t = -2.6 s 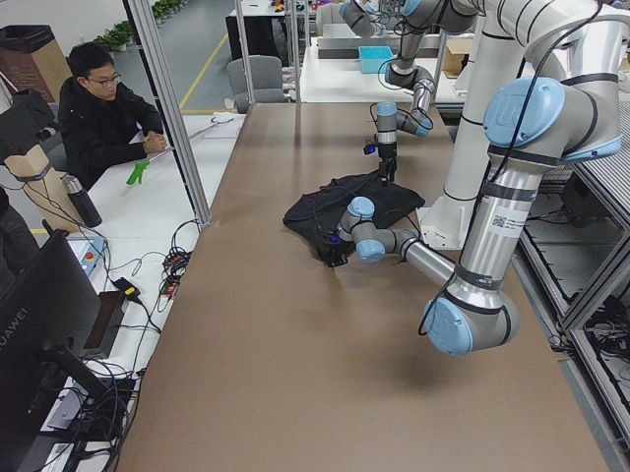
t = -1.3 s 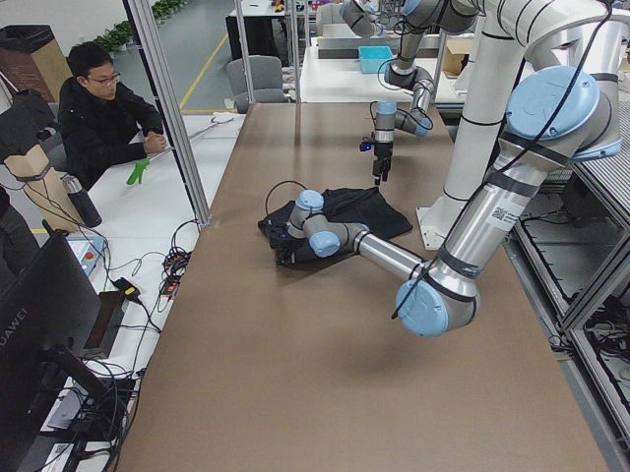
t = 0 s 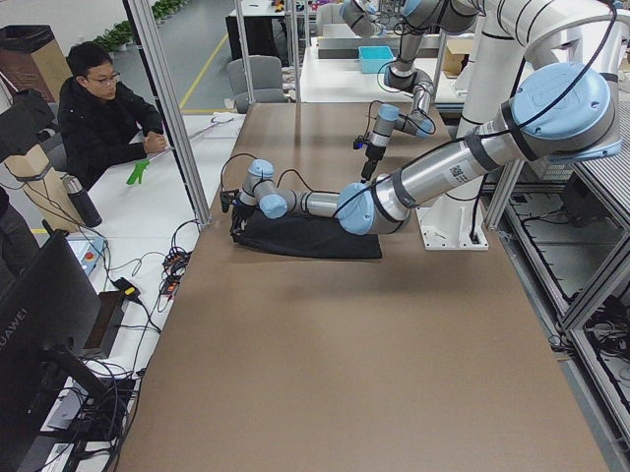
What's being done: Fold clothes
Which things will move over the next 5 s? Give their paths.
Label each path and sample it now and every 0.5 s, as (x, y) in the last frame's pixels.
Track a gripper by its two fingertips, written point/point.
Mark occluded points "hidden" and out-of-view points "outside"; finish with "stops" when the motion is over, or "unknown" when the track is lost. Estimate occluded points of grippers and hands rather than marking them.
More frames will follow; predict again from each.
left gripper: (231, 234)/(234, 236) (233, 242)/(236, 240) (236, 252)/(240, 248) (242, 268)/(250, 266) (242, 269)/(251, 267) (242, 270)/(251, 268) (243, 272)/(252, 270) stops
right gripper: (361, 184)/(366, 181) (360, 190)/(364, 189) (361, 198)/(366, 197) (364, 209)/(373, 207) stops

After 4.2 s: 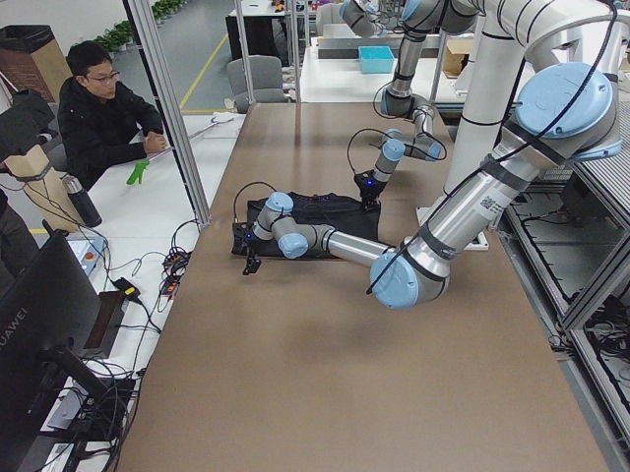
right gripper: (361, 210)/(371, 209) (364, 210)/(371, 210) (367, 210)/(372, 210) (369, 209)/(373, 209) (371, 204)/(374, 204) (372, 200)/(375, 200) (370, 199)/(375, 197) (360, 201)/(368, 199) (347, 206)/(355, 204) (341, 206)/(349, 204) (329, 205)/(337, 203)

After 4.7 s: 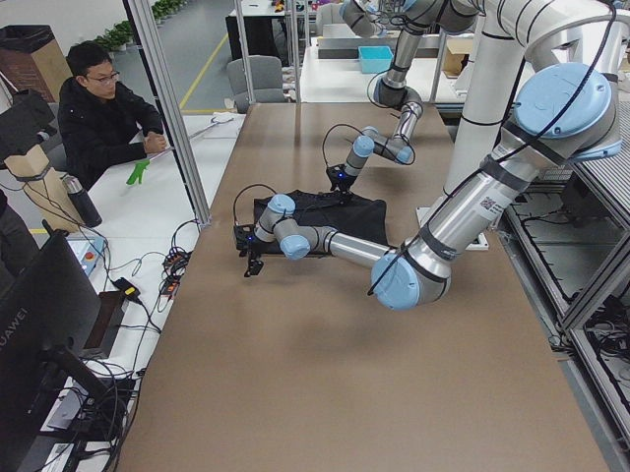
left gripper: (245, 276)/(255, 274) (245, 277)/(255, 275) (246, 278)/(256, 276) (246, 279)/(256, 277) (246, 277)/(256, 275) (247, 274)/(256, 272) (253, 267)/(262, 264) (259, 260)/(268, 257) (261, 259)/(271, 256) stops
right gripper: (339, 206)/(346, 204) (324, 205)/(331, 203) (309, 205)/(316, 203) (297, 203)/(304, 201) (299, 198)/(306, 194) (302, 193)/(309, 188) (332, 196)/(341, 193) (361, 198)/(372, 198) (364, 199)/(374, 200) stops

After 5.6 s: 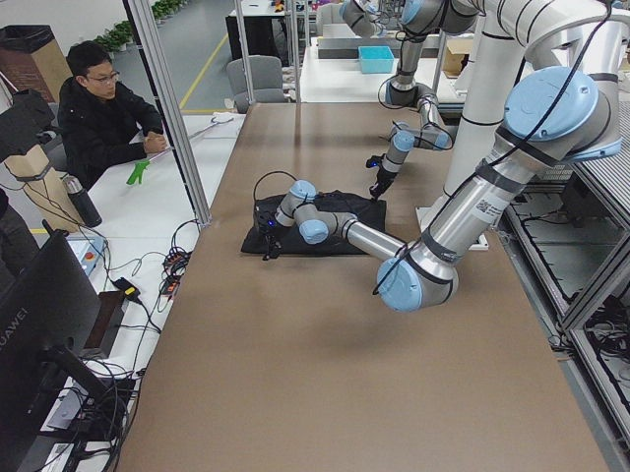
left gripper: (264, 260)/(275, 258) (264, 261)/(275, 258) (264, 262)/(275, 259) (264, 262)/(275, 259) (275, 259)/(286, 256) (318, 249)/(327, 246) (357, 242)/(366, 239) (378, 249)/(386, 250) (398, 256)/(406, 259) (397, 243)/(402, 245) (389, 230)/(392, 231)
right gripper: (371, 200)/(375, 202) (371, 202)/(374, 204) (371, 202)/(374, 203) (372, 198)/(375, 199) (373, 195)/(376, 196) (377, 193)/(380, 194) (380, 191)/(383, 192) (380, 191)/(383, 192) (380, 191)/(383, 192) (380, 187)/(383, 188) (375, 183)/(378, 184)

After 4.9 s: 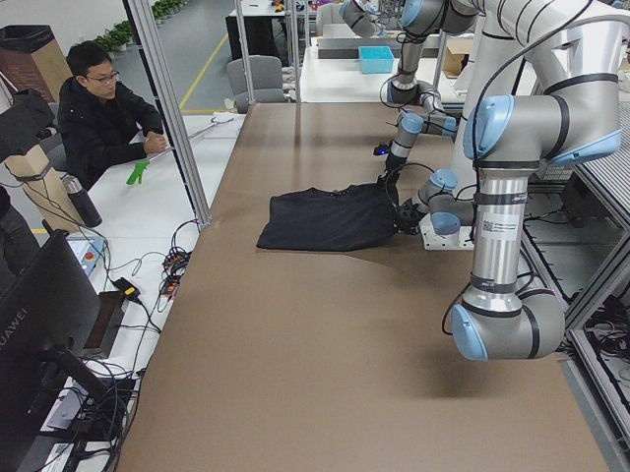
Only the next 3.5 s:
black T-shirt: (329, 219) (317, 219) (305, 219) (301, 220) stops
left gripper: (396, 232)/(399, 233) (349, 220)/(353, 221) (303, 209)/(306, 209) (280, 222)/(286, 222) (261, 239)/(269, 239) (242, 256)/(252, 255) (250, 326)/(262, 325) (263, 407)/(277, 406)
right gripper: (380, 184)/(383, 185) (344, 177)/(347, 178) (307, 170)/(310, 171) (293, 170)/(297, 169) (282, 170)/(287, 168) (271, 171)/(276, 166) (280, 143)/(286, 139) (294, 110)/(300, 107)

